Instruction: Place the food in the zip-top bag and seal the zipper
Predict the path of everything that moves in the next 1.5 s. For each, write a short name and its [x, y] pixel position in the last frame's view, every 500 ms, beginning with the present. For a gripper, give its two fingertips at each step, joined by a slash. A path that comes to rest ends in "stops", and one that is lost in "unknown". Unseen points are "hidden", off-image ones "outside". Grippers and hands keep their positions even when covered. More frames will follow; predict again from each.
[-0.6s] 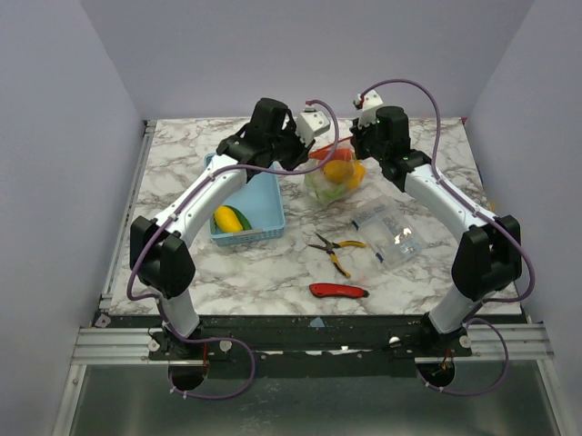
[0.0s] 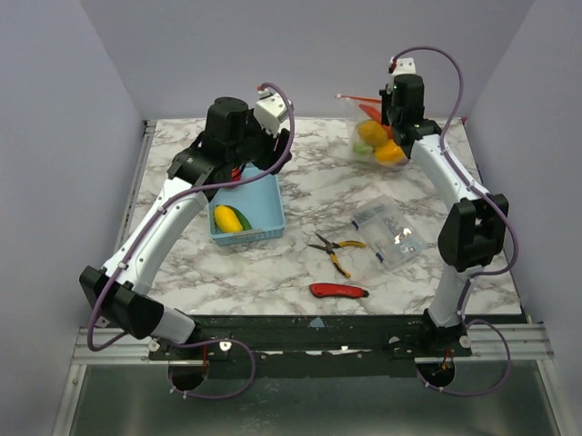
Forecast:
clear zip-top bag of food: [376, 134] [382, 140] [363, 145] [362, 145]
robot's left gripper: [277, 144]/[291, 155] [271, 166]/[285, 178] [254, 167]/[282, 188] [229, 154]/[264, 171]
robot's right gripper: [390, 108]/[390, 108] [382, 124]/[382, 124] [340, 147]/[356, 146] [371, 143]/[402, 144]

